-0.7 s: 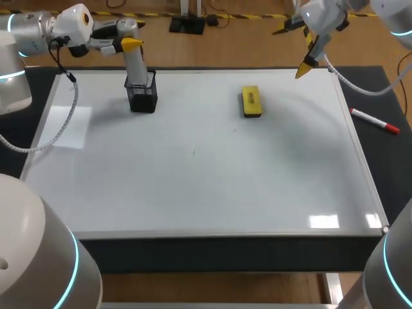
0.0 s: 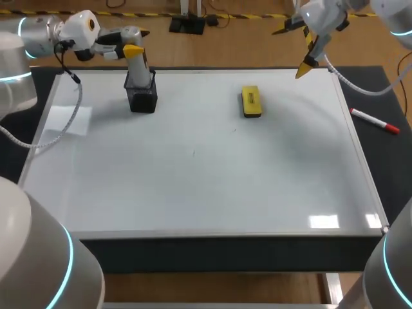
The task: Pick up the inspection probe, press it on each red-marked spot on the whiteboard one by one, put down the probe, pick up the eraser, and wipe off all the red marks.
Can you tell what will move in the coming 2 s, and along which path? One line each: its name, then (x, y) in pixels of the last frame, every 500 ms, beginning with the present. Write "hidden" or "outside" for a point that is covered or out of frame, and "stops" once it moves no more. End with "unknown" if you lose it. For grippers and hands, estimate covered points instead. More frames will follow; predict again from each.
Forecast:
gray cylindrical inspection probe: (138, 67) (139, 70) (139, 72) (139, 74) (140, 77)
robot's left gripper: (142, 39) (143, 46) (143, 51) (144, 54) (143, 54)

